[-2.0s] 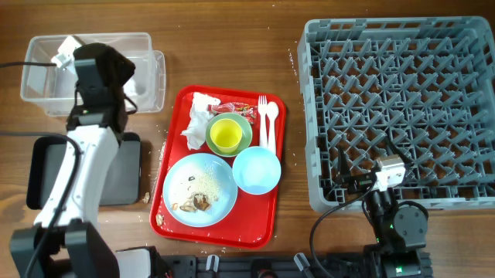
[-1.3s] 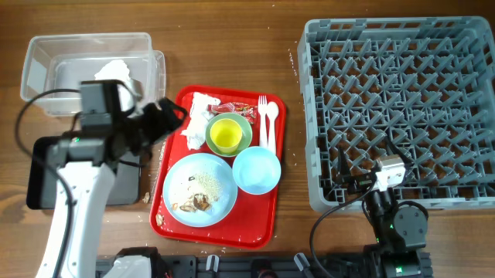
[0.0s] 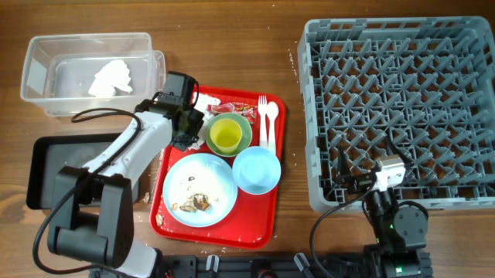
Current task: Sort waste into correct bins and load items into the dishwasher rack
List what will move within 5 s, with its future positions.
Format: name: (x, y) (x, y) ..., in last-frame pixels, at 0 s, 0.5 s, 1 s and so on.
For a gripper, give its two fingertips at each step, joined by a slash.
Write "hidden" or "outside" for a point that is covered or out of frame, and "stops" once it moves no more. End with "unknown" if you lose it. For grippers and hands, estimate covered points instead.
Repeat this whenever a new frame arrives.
crumpled white napkin: (199, 120) (200, 120) hidden hidden hidden (121, 80) stops
red snack wrapper: (233, 110) (233, 110) (231, 109) (230, 108) (230, 108) (230, 108) (231, 108) (235, 106) (241, 103) stops
robot's left gripper: (190, 136)/(195, 127) (194, 128)/(194, 128) (137, 71)/(137, 71) (96, 31)/(98, 27) (125, 48)/(148, 35) (182, 73)/(211, 65) (193, 102)/(221, 94) (201, 117)/(227, 108) (215, 111)/(215, 111) (191, 87)/(211, 77) (210, 111)/(242, 103)

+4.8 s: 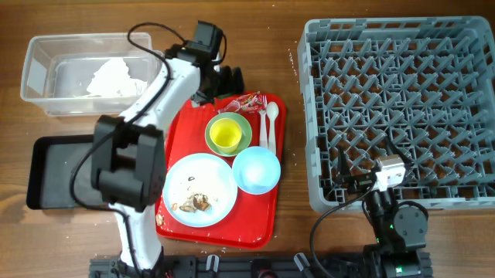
red snack wrapper: (242, 103) (247, 103) (253, 104) (258, 105) (258, 105) (258, 105) (258, 105) hidden hidden (258, 105) (258, 105)
robot's left gripper: (210, 99)/(242, 90) (220, 113)/(249, 108) (230, 109)/(230, 109) (185, 88)/(221, 80) (83, 105)/(118, 75) (67, 115)/(100, 82) stops
robot's right gripper: (341, 147)/(383, 139) (341, 147)/(383, 139) (341, 147)/(383, 139) (341, 147)/(383, 139) (341, 147)/(383, 139) (340, 164)/(354, 140) (307, 116)/(326, 101) (202, 128)/(232, 104) (205, 138)/(227, 128) (204, 142)/(220, 136) (213, 139)/(214, 139)

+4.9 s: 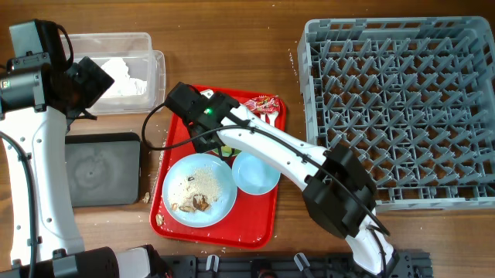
yellow cup: (226, 134) (271, 124) (316, 113) (361, 102) (366, 106) (370, 110) (374, 114) (376, 117) (377, 121) (379, 121) hidden
robot's right gripper: (214, 139)/(214, 139) (221, 112)/(222, 112) (350, 79)/(350, 79) (371, 94)/(371, 94) (366, 93)/(366, 93) (392, 100)/(393, 101) (409, 93)/(422, 103) (365, 86)/(365, 86) (386, 116)/(386, 116) (375, 99)/(376, 100) (275, 111)/(292, 111)

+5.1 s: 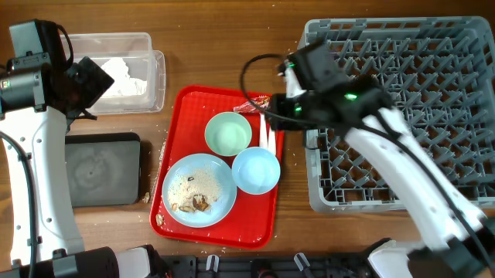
pale green bowl: (228, 134) (228, 134) (228, 134) (228, 134) (229, 133) (227, 132) (241, 86) (342, 58) (366, 50) (362, 48) (366, 53)
robot's right gripper: (264, 120)/(281, 120) (189, 147)/(210, 139) (197, 137)/(214, 130) (202, 140)/(218, 133) (205, 138)/(216, 133) (205, 142)/(206, 142) (204, 108)/(204, 108) (349, 45)/(349, 45) (371, 41)/(371, 41) (369, 39)/(369, 39) (364, 41)/(364, 41)

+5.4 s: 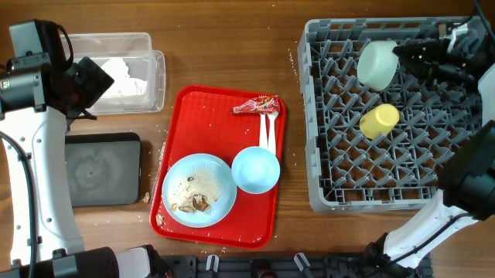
pale green bowl: (377, 65) (381, 82) (382, 84) (382, 85) (382, 85) (382, 86) (382, 86) (382, 87) (381, 87) (381, 87) hidden
light blue bowl: (256, 170) (256, 170) (256, 170) (256, 170) (256, 170) (256, 170) (256, 170) (256, 170) (256, 170) (257, 164) (314, 137)
robot's right gripper: (395, 51)/(394, 51) (432, 65)/(436, 73) (394, 50)/(394, 50) (404, 85)/(404, 85) (358, 60)/(360, 60) (318, 71)/(320, 71) (299, 76)/(302, 76) (229, 150)/(253, 146) (224, 163)/(244, 168) (237, 161)/(238, 161) (274, 124)/(274, 124)

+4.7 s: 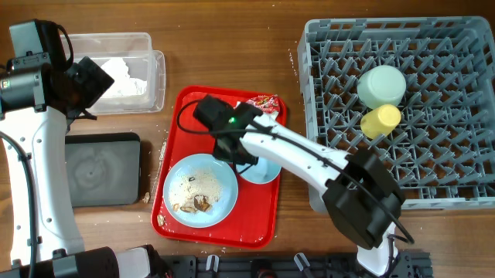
light blue bowl: (258, 160) (350, 121) (364, 138) (356, 151) (356, 149) (353, 148) (349, 146) (348, 145) (351, 146) (370, 155) (370, 163)
robot's right gripper: (236, 157)/(237, 157) (334, 107)/(334, 108) (349, 126)/(349, 126) (352, 139)/(352, 139) (353, 139)/(353, 139) (352, 136)/(352, 137) (350, 136)/(350, 136) (348, 138)/(348, 138) (356, 129)/(356, 130) (403, 152)/(417, 164) (409, 154)/(423, 166)

